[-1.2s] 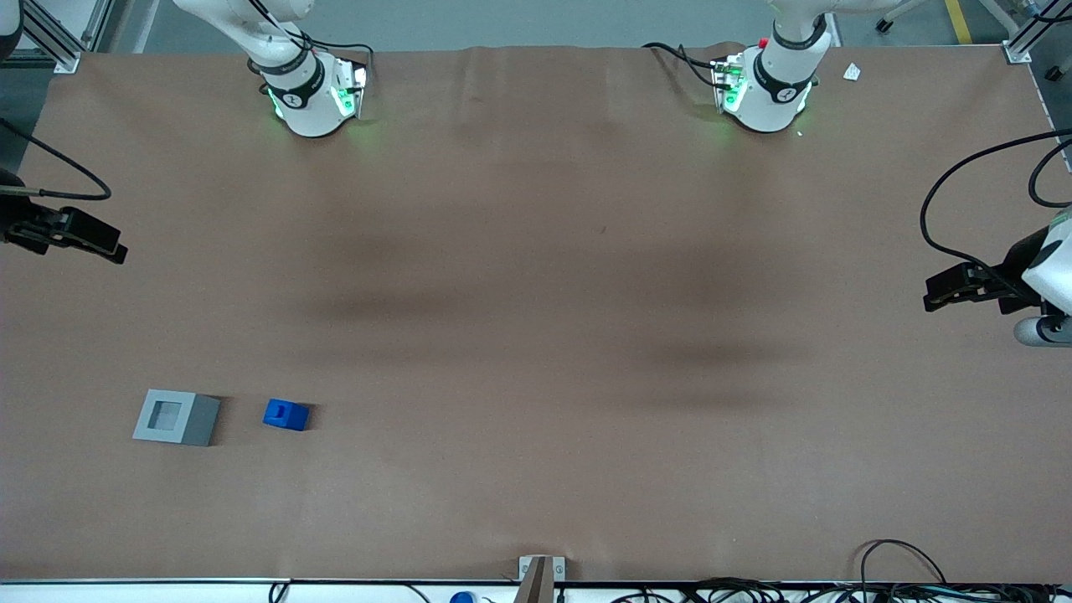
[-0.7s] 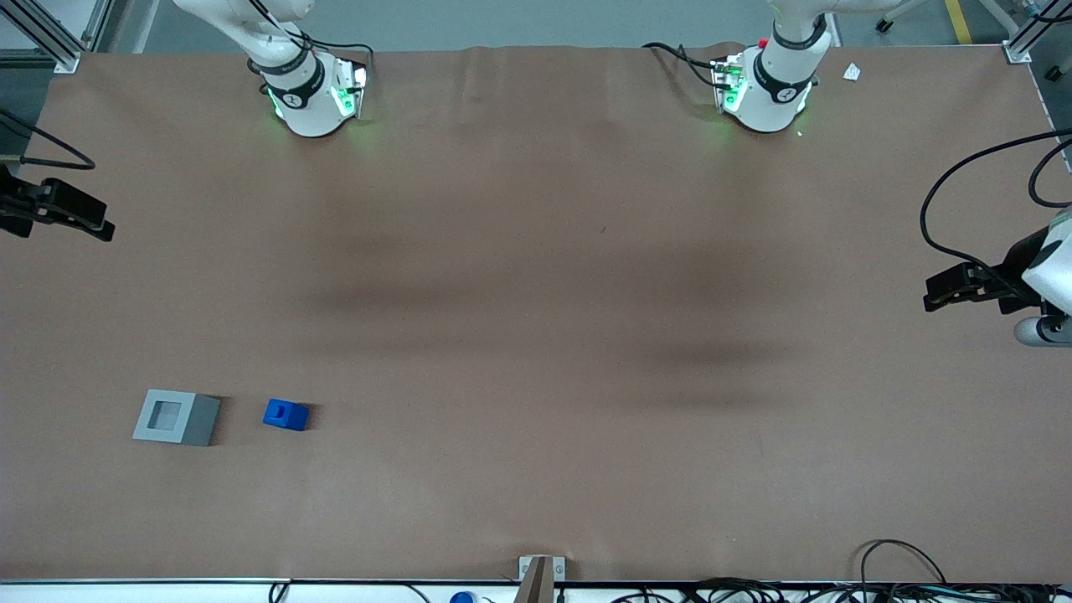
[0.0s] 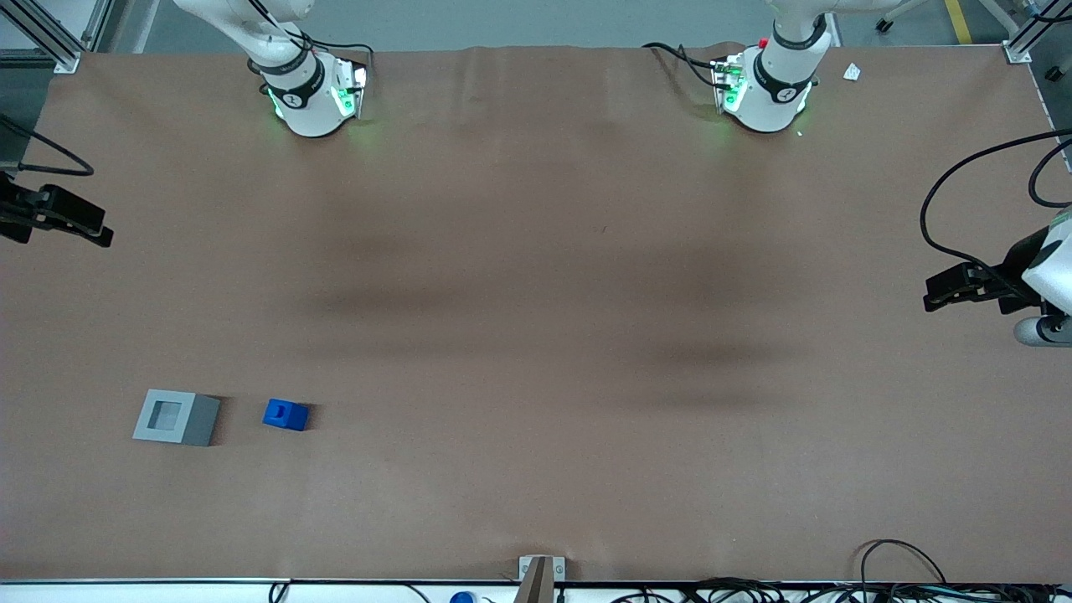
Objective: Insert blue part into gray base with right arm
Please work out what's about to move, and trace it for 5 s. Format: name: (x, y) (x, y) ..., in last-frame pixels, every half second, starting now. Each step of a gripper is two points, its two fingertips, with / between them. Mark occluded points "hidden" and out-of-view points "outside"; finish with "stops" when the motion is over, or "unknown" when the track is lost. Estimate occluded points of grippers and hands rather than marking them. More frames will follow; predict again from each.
blue part: (286, 414) (286, 414) (286, 414) (286, 414) (286, 414) (286, 414) (286, 414) (287, 414) (285, 417) (221, 418) (163, 413)
gripper: (35, 240)/(111, 243) (84, 299)/(149, 302) (150, 346)/(206, 351) (206, 374)/(255, 384) (241, 384)/(285, 395) (256, 395)/(300, 405) (256, 403)/(299, 413) (264, 406)/(297, 414) (270, 408)/(293, 413) (196, 414)/(222, 418) (133, 409)/(160, 411)

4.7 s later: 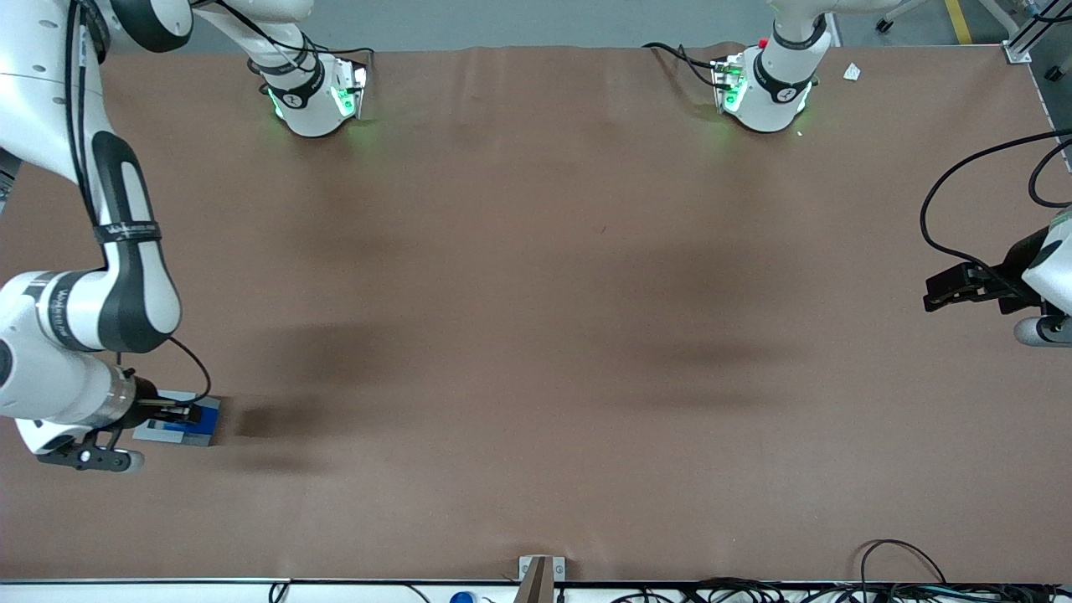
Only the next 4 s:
blue part: (193, 417) (149, 410) (149, 411) (151, 413) stops
gripper: (170, 414)/(198, 417) (124, 407)/(152, 408) (126, 405)/(153, 407) (130, 407)/(155, 409) (130, 414)/(156, 416) (135, 416)/(161, 418) (120, 416)/(166, 421) (56, 393)/(111, 397) outside/(61, 300)

